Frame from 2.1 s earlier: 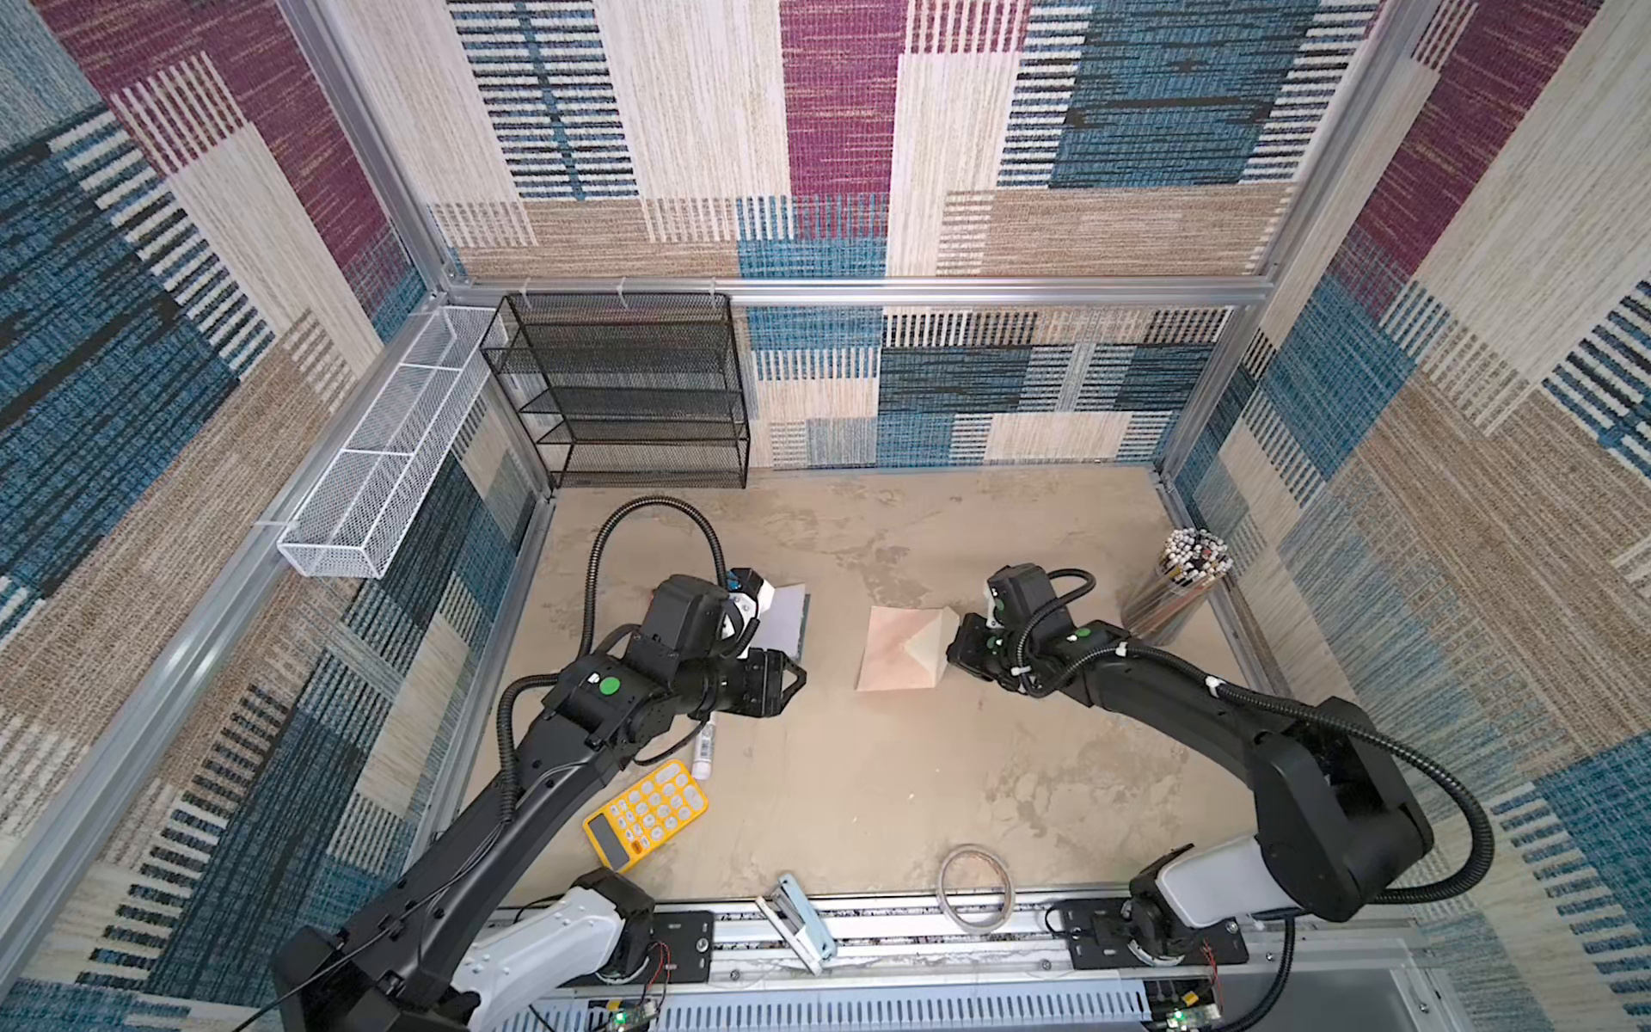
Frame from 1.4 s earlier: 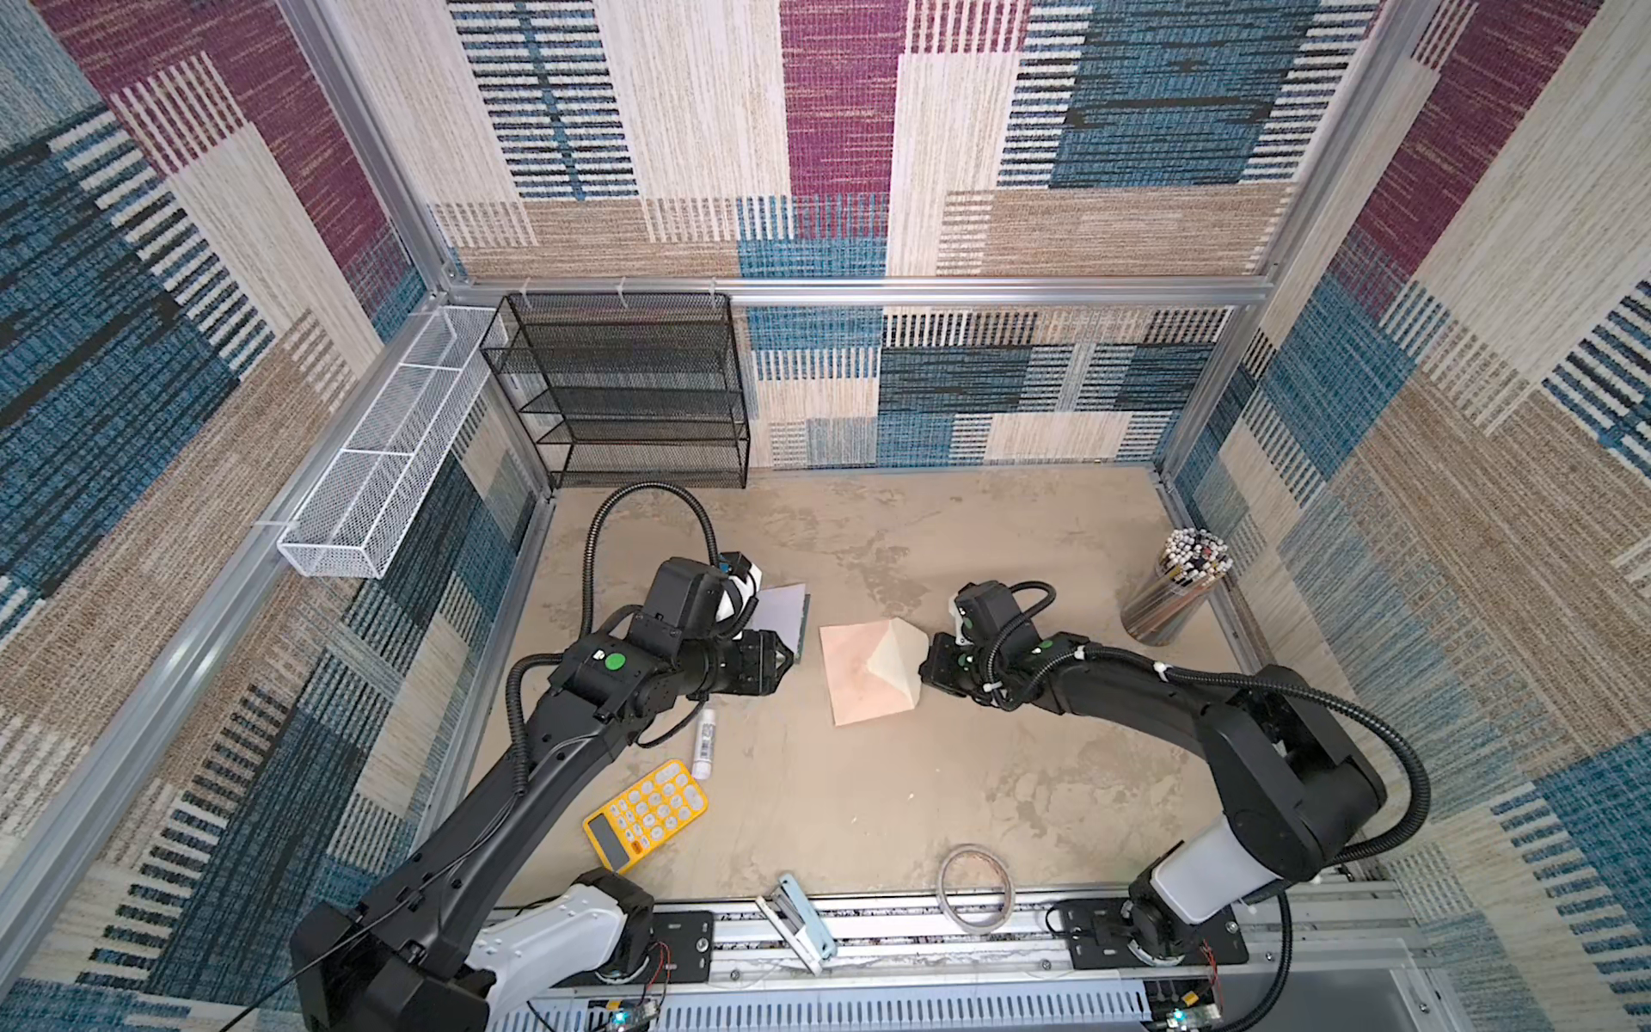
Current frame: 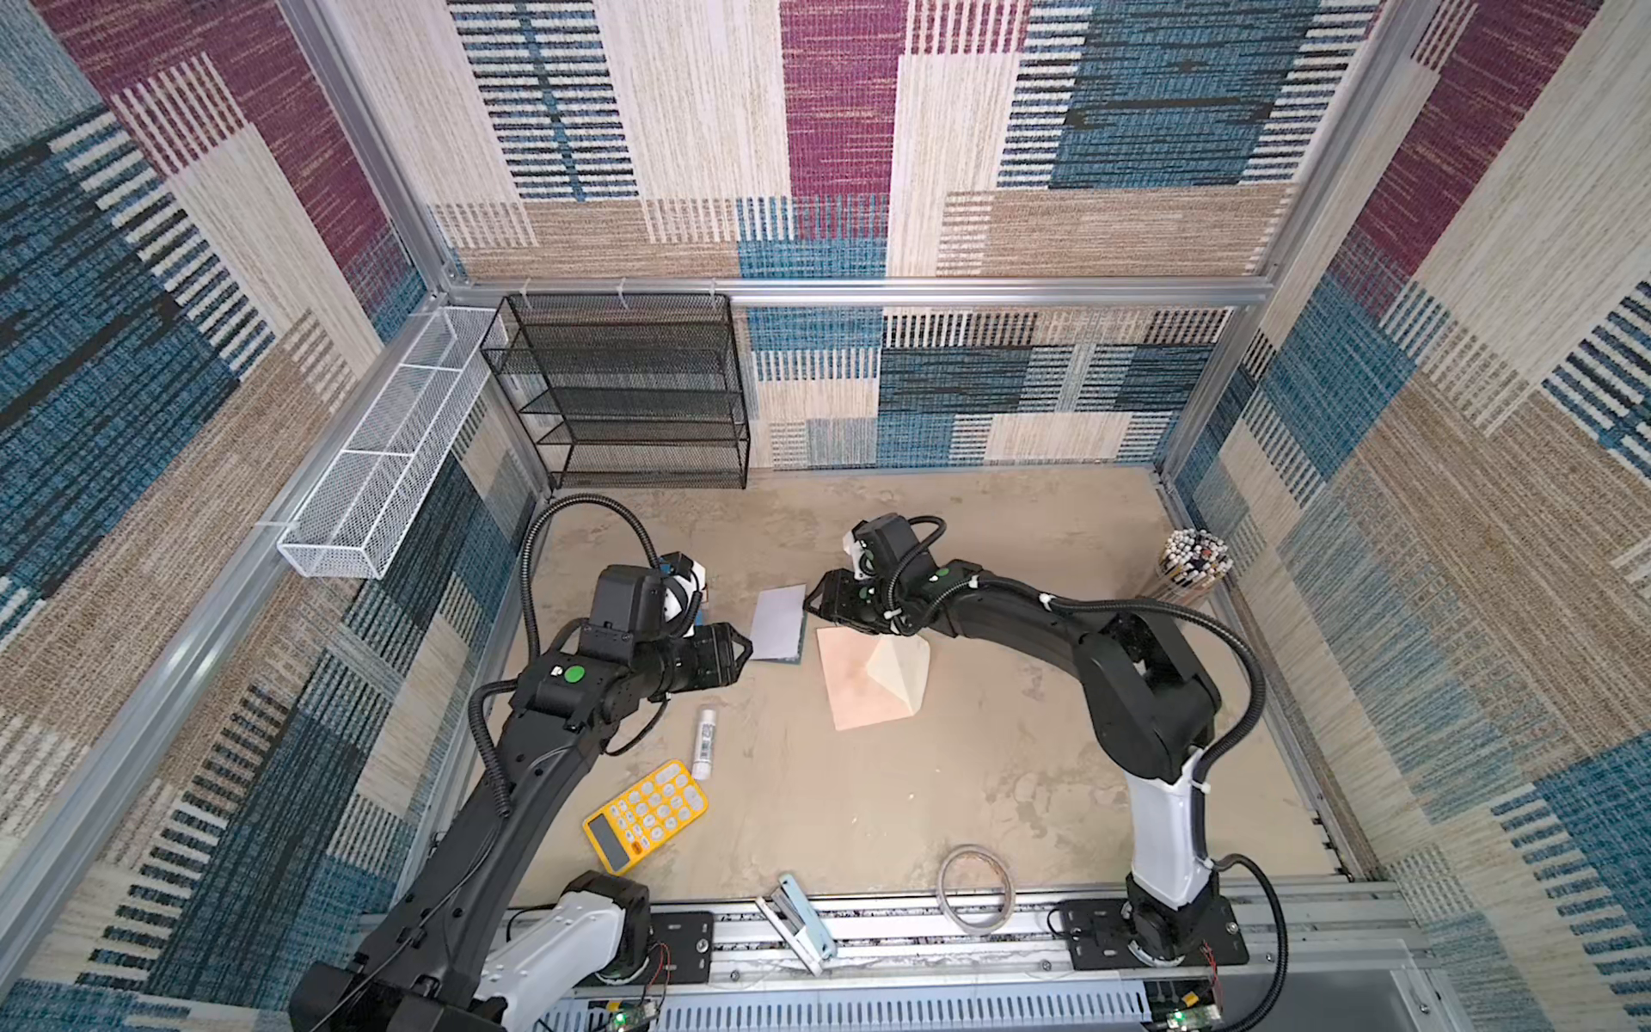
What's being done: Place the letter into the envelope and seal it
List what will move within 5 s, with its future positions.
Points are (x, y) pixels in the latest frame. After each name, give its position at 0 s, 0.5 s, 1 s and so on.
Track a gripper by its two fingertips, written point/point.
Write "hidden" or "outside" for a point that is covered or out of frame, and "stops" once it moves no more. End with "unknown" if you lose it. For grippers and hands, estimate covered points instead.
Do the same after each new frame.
white folded letter: (776, 622) (773, 621) (769, 620) (754, 590) (788, 583) (830, 587) (846, 588) (854, 588) (863, 589) stops
robot's left gripper: (718, 652)/(751, 647) (708, 650)/(740, 643) (703, 649)/(735, 641) (700, 629)/(732, 622) (720, 617)/(746, 609) (783, 599)/(801, 592) (816, 578)/(830, 571) (832, 564)/(839, 559) (841, 567)/(844, 565) stops
robot's right gripper: (805, 604)/(831, 613) (784, 617)/(803, 624) (784, 618)/(785, 619) (765, 586)/(765, 586) (804, 580)/(804, 581) (856, 596)/(856, 596) (872, 588)/(872, 588) (884, 591)/(884, 591) (889, 596)/(889, 596) (890, 602)/(900, 603) (893, 608)/(911, 609)

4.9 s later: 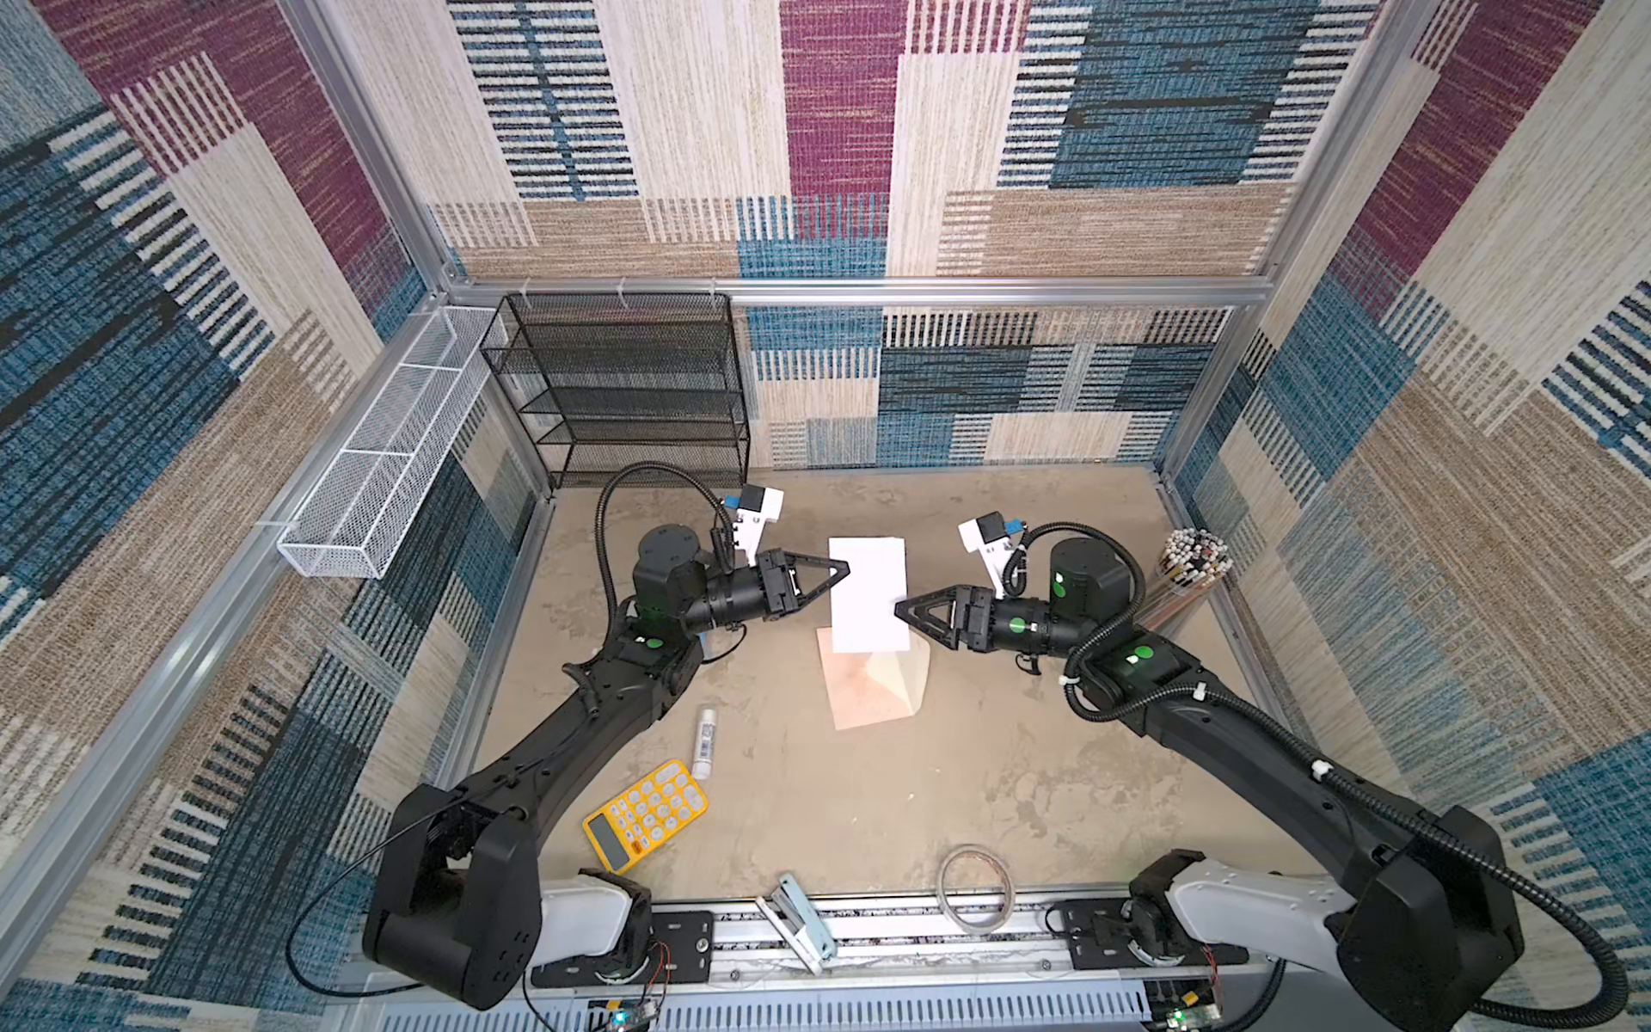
white folded letter: (869, 596) (884, 601) (890, 600) (897, 598) (904, 595) (911, 598) (921, 611) (911, 624) (905, 630) (912, 636) (918, 641)
robot's left gripper: (848, 569)/(848, 569) (862, 575)/(863, 575) (865, 575)/(865, 575) (868, 578)/(868, 578) (859, 585)/(868, 582) (808, 613)/(830, 613) (780, 663)/(807, 657) (793, 670)/(812, 663) (829, 670)/(833, 668) (842, 672)/(842, 672) (840, 677)/(841, 677)
robot's right gripper: (896, 609)/(916, 610) (882, 603)/(889, 604) (884, 607)/(885, 607) (882, 609)/(882, 609) (888, 605)/(889, 605) (912, 597)/(913, 597) (916, 615)/(917, 615) (907, 628)/(908, 628) (904, 634)/(904, 634) (911, 641)/(912, 641) (917, 644)/(918, 644)

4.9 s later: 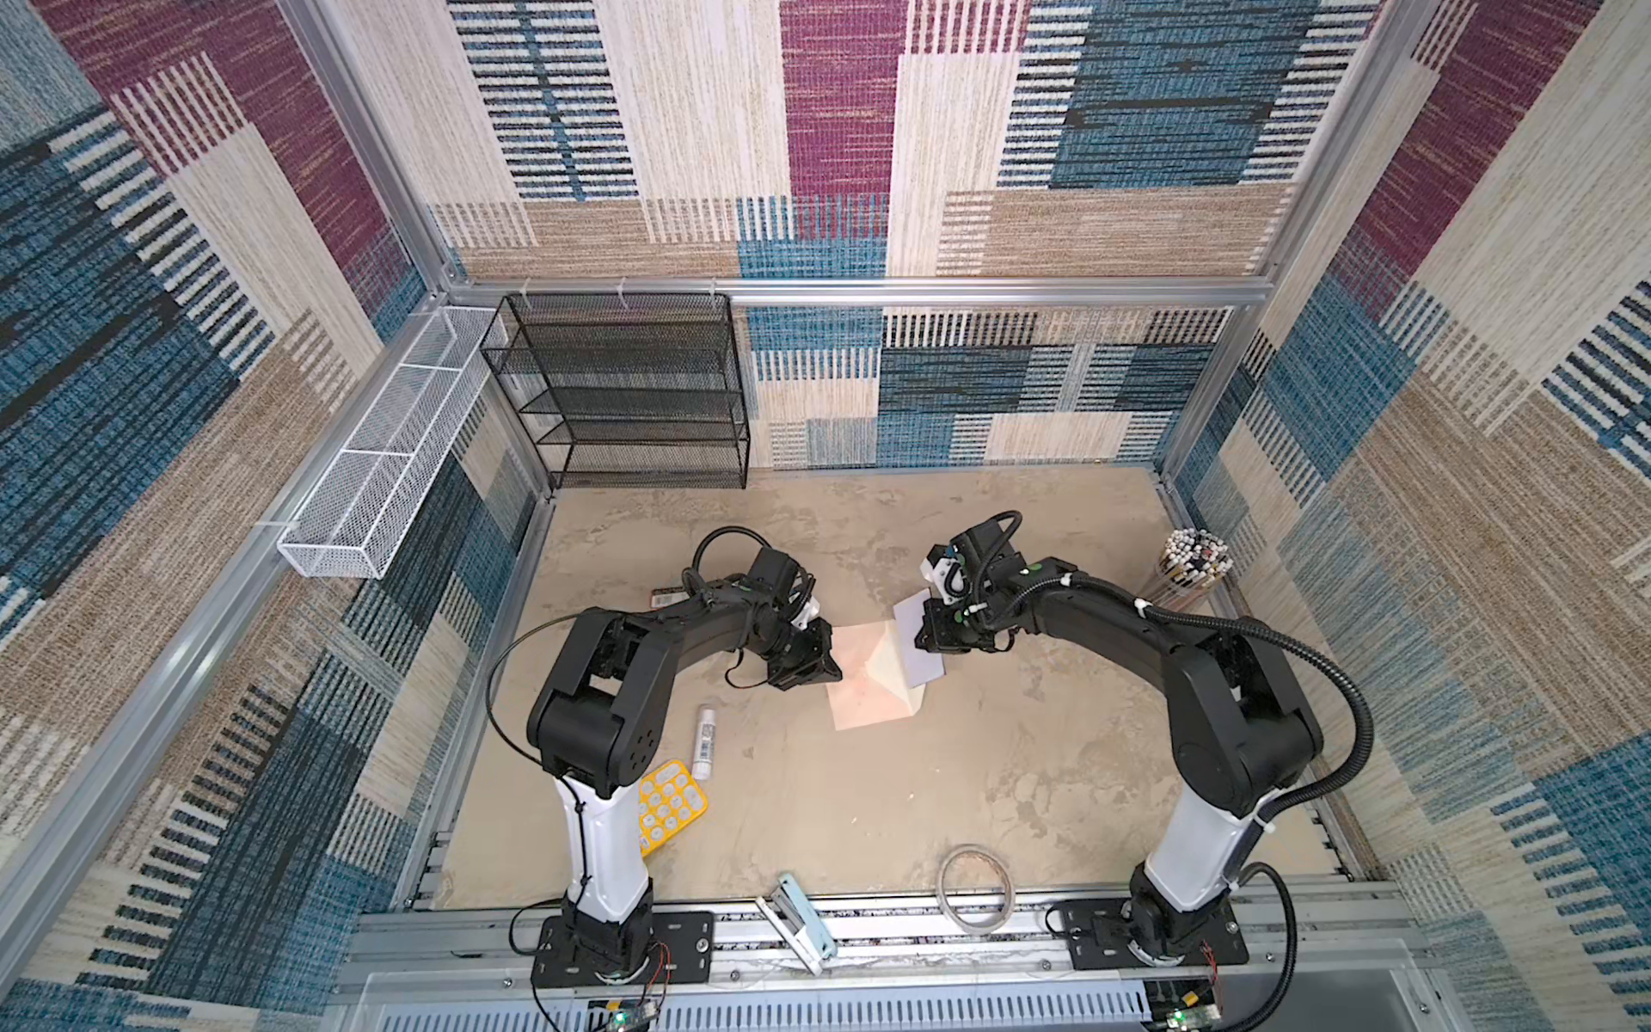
white folded letter: (918, 640) (918, 645) (926, 660) (926, 663) (919, 667) (912, 671) stops
robot's right gripper: (917, 643)/(918, 643) (918, 650)/(919, 650) (927, 664)/(927, 664) (929, 667)/(930, 667) (929, 672)/(930, 672) (923, 670)/(924, 670) (915, 676)/(916, 676) (908, 673)/(909, 673) (902, 669)/(918, 672) stops

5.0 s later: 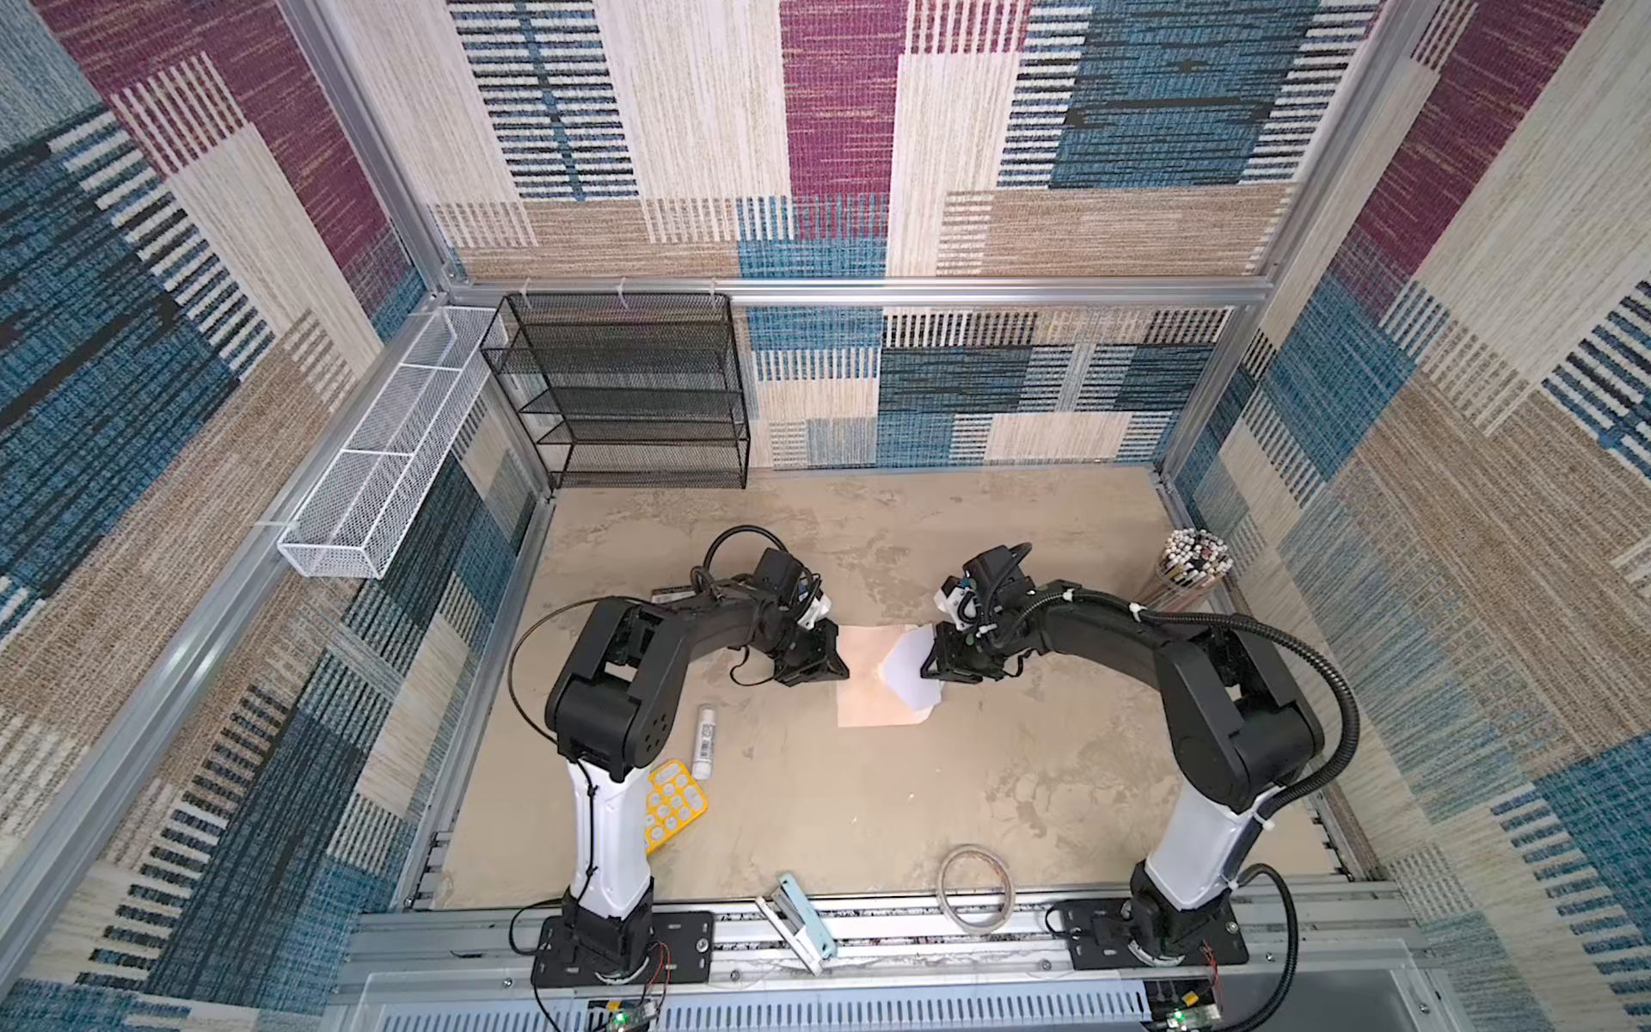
robot's right gripper: (922, 673)/(929, 675) (919, 676)/(921, 677) (913, 683)/(914, 683) (905, 684)/(907, 684) (898, 673)/(911, 677) (902, 668)/(914, 672) (899, 662)/(913, 666) (903, 650)/(918, 654) (903, 654)/(921, 658) (895, 659)/(913, 663) (882, 664)/(900, 667)

